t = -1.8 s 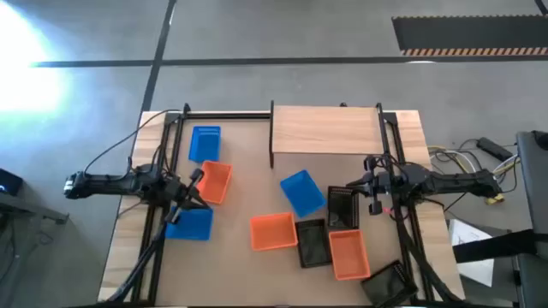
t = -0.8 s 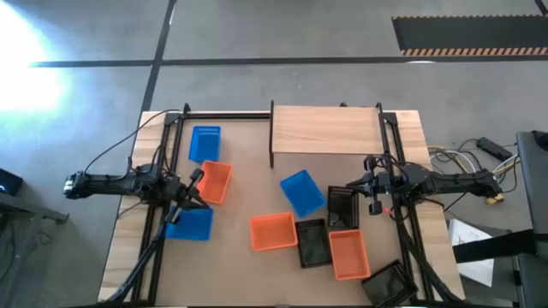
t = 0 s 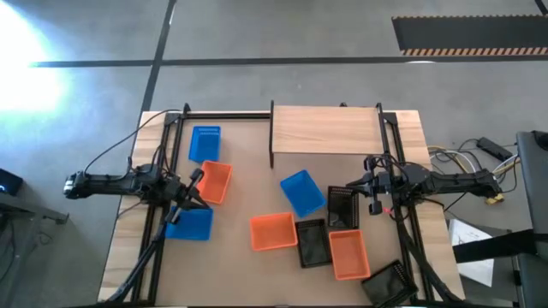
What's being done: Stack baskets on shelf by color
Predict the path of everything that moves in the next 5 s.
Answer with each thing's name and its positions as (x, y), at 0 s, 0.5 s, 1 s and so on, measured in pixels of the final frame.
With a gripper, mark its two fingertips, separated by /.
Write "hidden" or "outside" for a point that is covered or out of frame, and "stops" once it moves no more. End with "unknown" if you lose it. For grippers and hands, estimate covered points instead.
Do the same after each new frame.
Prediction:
robot's left gripper: (210, 209)/(210, 209) (211, 208)/(211, 208) (184, 188)/(184, 188) (208, 146)/(208, 146) (211, 136)/(212, 136) (215, 133)/(223, 139) (213, 133)/(223, 138) (213, 135)/(221, 141) (221, 142)/(230, 147) (229, 136)/(237, 142) (216, 145)/(221, 151)

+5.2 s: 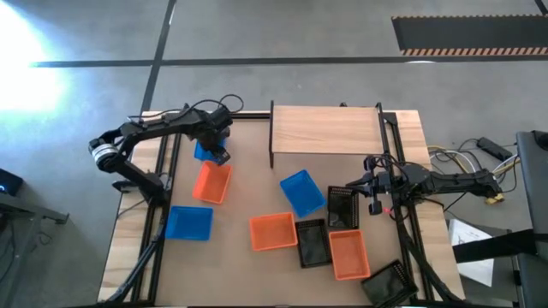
blue plastic basket: (211, 143) (209, 143) (210, 141) (214, 137) (219, 135) (224, 133) (231, 113) (245, 92) (280, 119) (290, 123) (290, 124)
orange plastic basket: (212, 182) (211, 183) (208, 179) (213, 174) (224, 171) (235, 167) (240, 166) stops
robot's left gripper: (215, 148)/(219, 154) (207, 151)/(208, 159) (209, 150)/(209, 159) (221, 153)/(221, 154) (222, 145)/(223, 151) (220, 142)/(220, 150) (219, 140)/(219, 141) (249, 108)/(249, 108) (280, 142)/(280, 142) (276, 136)/(276, 140) (277, 126)/(279, 137)

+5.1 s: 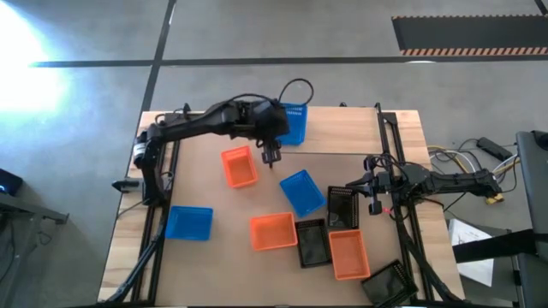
robot's left gripper: (278, 127)/(280, 139) (281, 133)/(282, 141) (284, 137)/(284, 138) (286, 140)/(286, 141) (273, 135)/(275, 143) (270, 146)/(273, 157) (258, 158)/(260, 169) (270, 158)/(272, 168) stops
robot's right gripper: (346, 186)/(346, 186) (346, 186)/(346, 186) (346, 186)/(346, 186) (346, 186)/(346, 186) (346, 186)/(346, 186) (346, 186)/(346, 186) (348, 182)/(348, 182) (363, 190)/(363, 190) (343, 197)/(343, 195) (333, 225)/(335, 216) (334, 232)/(335, 224)

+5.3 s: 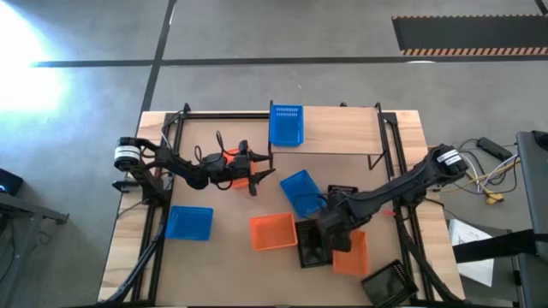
black plastic basket: (342, 207) (341, 204) (341, 205) (341, 206) (343, 205) (341, 176) (331, 123) (328, 122) stops
robot's right gripper: (334, 231)/(334, 225) (331, 221)/(332, 217) (330, 224)/(330, 220) (329, 228)/(330, 220) (332, 228)/(332, 224) (328, 206)/(328, 205) (321, 140)/(321, 139) (314, 136)/(314, 134) (317, 146)/(319, 138) (314, 211)/(314, 205) (339, 231)/(341, 225)

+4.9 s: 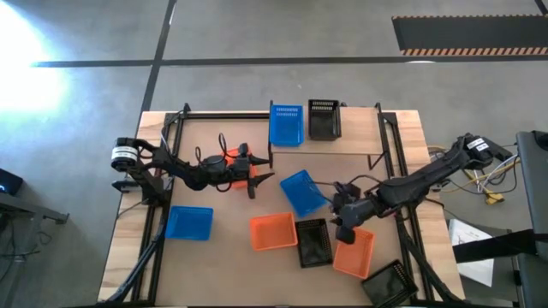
orange plastic basket: (354, 252) (354, 252) (354, 252) (357, 223) (361, 184) (363, 129) (363, 118) stops
robot's right gripper: (331, 223)/(333, 216) (337, 275)/(339, 270) (346, 280)/(349, 271) (353, 256)/(353, 255) (354, 191)/(354, 191) (362, 138)/(362, 138) (360, 137)/(360, 133) (345, 170)/(347, 166) (322, 208)/(322, 204) (313, 220)/(313, 216) (313, 268)/(313, 263)

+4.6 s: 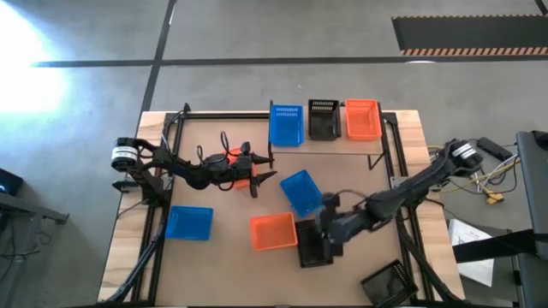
black plastic basket: (313, 243) (313, 243) (313, 243) (313, 243) (320, 247) (334, 155) (328, 118) (325, 108) (325, 115) (327, 114) (327, 108)
robot's left gripper: (275, 161)/(277, 171) (275, 166)/(277, 176) (276, 176)/(277, 186) (276, 176)/(277, 186) (276, 177)/(277, 187) (276, 177)/(276, 187) (279, 169)/(281, 180) stops
robot's right gripper: (312, 232)/(312, 227) (316, 270)/(316, 265) (315, 272)/(316, 262) (317, 268)/(316, 262) (323, 273)/(323, 273) (331, 174)/(331, 174) (331, 126)/(331, 126) (328, 131)/(328, 131) (330, 134)/(331, 129) (323, 145)/(323, 136) (322, 140)/(322, 135)

